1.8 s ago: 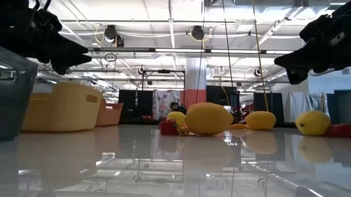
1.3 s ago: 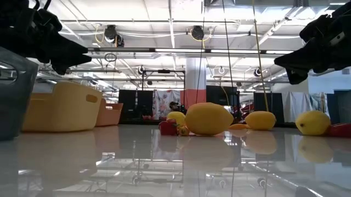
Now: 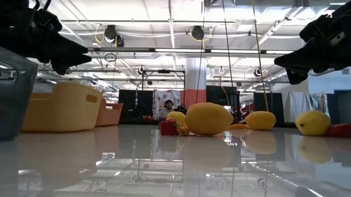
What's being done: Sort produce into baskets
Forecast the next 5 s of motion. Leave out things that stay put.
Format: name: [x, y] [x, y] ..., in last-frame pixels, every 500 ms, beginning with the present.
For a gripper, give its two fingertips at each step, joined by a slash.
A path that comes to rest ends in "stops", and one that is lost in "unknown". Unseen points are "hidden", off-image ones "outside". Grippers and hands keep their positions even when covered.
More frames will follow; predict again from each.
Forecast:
robot's left gripper: [91, 60]/[87, 52] [91, 60]/[87, 53] [91, 60]/[87, 53] [94, 52]/[93, 42] [96, 37]/[95, 25] [119, 26]/[122, 18] [120, 15]/[121, 10] [126, 32]/[127, 27] [129, 49]/[134, 42] [130, 53]/[135, 47] [129, 53]/[134, 48]
robot's right gripper: [275, 63]/[275, 63] [275, 63]/[275, 63] [275, 63]/[275, 63] [274, 59]/[274, 59] [272, 28]/[272, 28] [246, 11]/[246, 11] [247, 51]/[245, 54] [300, 72]/[284, 80] [329, 101]/[299, 105] [328, 124]/[299, 123] [321, 128]/[299, 126]

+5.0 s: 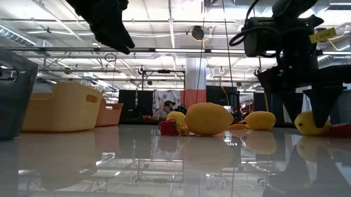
yellow lemon: [312, 123] [297, 115] [180, 40] [101, 44] hidden hidden hidden hidden hidden hidden hidden
robot's left gripper: [129, 53]/[134, 48] [117, 52]/[121, 45] [87, 54]/[90, 52] [67, 61]/[65, 62] [65, 61]/[62, 61] [66, 61]/[63, 61] [73, 59]/[75, 56] [72, 59]/[77, 56] [72, 59]/[77, 56] [72, 59]/[75, 56] [72, 59]/[73, 57]
robot's right gripper: [321, 128]/[299, 126] [298, 117]/[286, 117] [159, 20]/[162, 29] [88, 32]/[97, 41] [72, 64]/[88, 73] [93, 63]/[110, 74] [159, 98]/[177, 102] [166, 103]/[183, 105] [164, 100]/[182, 102] [168, 109]/[187, 114] [164, 113]/[183, 119]

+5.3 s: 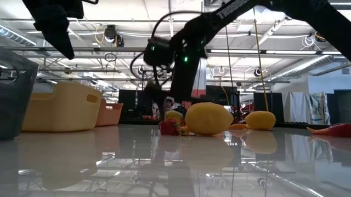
yellow lemon: [174, 119] [174, 119] [172, 119] [168, 118] [103, 59] [82, 61] [75, 72] hidden hidden hidden hidden
robot's left gripper: [73, 59]/[73, 57] [73, 59]/[74, 56] [74, 59]/[82, 53] [77, 57]/[88, 49] [71, 60]/[73, 55] [68, 64]/[64, 61] [67, 65]/[64, 62] [66, 65]/[66, 61] [70, 64]/[72, 58] [72, 63]/[75, 58] [74, 62]/[75, 58]
robot's right gripper: [164, 123]/[183, 127] [162, 127]/[182, 129] [162, 129]/[178, 129] [154, 126]/[168, 125] [88, 58]/[104, 68] [67, 63]/[85, 74] [61, 65]/[84, 80] [88, 48]/[110, 67] [179, 67]/[194, 75] [200, 52]/[197, 65] [210, 95]/[203, 96]

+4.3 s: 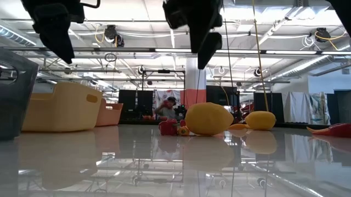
large golden lemon: [209, 119] [209, 119] [209, 119] [209, 119] [212, 119] [136, 81] [60, 43] [64, 72] [39, 108] hidden hidden
robot's left gripper: [71, 63]/[74, 58] [73, 62]/[75, 58] [74, 62]/[75, 58] [75, 62]/[76, 57] [75, 62]/[76, 57] [75, 62]/[73, 58] [55, 67]/[49, 65] [51, 68]/[47, 66] [56, 67]/[54, 64] [64, 65]/[64, 62] [65, 65]/[69, 60]
robot's right gripper: [196, 53]/[202, 69] [205, 79]/[199, 84] [211, 115]/[205, 112] [211, 127]/[205, 122] [214, 124]/[211, 121] [126, 50]/[138, 63] [47, 36]/[68, 52] [56, 55]/[78, 70] [81, 50]/[102, 69] [166, 66]/[173, 73] [206, 71]/[208, 74]

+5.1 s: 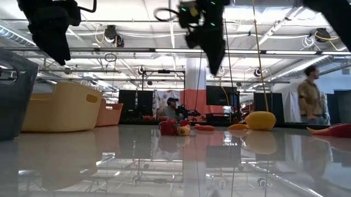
large golden lemon: [261, 120] [261, 120] [261, 120] [261, 120] [258, 120] [221, 95] [154, 61] [94, 47] [69, 57] hidden hidden
yellow plastic basket: [61, 108] [61, 108] [61, 108] [61, 108] [61, 108] [61, 108] [61, 108] [61, 108] [61, 108] [67, 109] [79, 110]
robot's left gripper: [64, 65]/[69, 60] [75, 61]/[83, 54] [74, 61]/[86, 53] [75, 63]/[87, 56] [71, 64]/[79, 64] [69, 62]/[76, 61] [69, 61]/[76, 59] [59, 64]/[66, 63] [58, 64]/[65, 63] [60, 63]/[67, 63] [61, 63]/[69, 62]
robot's right gripper: [215, 74]/[217, 77] [251, 101]/[254, 100] [262, 118]/[264, 117] [264, 125]/[266, 124] [260, 125]/[264, 124] [222, 99]/[227, 103] [132, 37]/[138, 53] [79, 38]/[89, 55] [53, 56]/[72, 76] [56, 57]/[76, 78] [69, 63]/[83, 90]

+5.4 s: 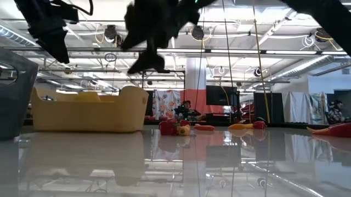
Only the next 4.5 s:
yellow lemon: hidden hidden hidden hidden hidden hidden hidden [141, 42] [135, 53] [120, 85]
robot's left gripper: [64, 62]/[68, 63] [73, 59]/[81, 58] [104, 49]/[115, 36] [114, 64]/[126, 55] [117, 67]/[130, 59] [117, 67]/[130, 58] [111, 68]/[120, 58] [94, 76]/[99, 69] [77, 79]/[81, 78] [79, 79]/[84, 77]
robot's right gripper: [122, 49]/[128, 73] [189, 0]/[185, 35] [328, 8]/[306, 43] outside outside outside [335, 35]/[342, 54] [151, 22]/[157, 37] [131, 50]/[138, 63] [127, 53]/[137, 71]

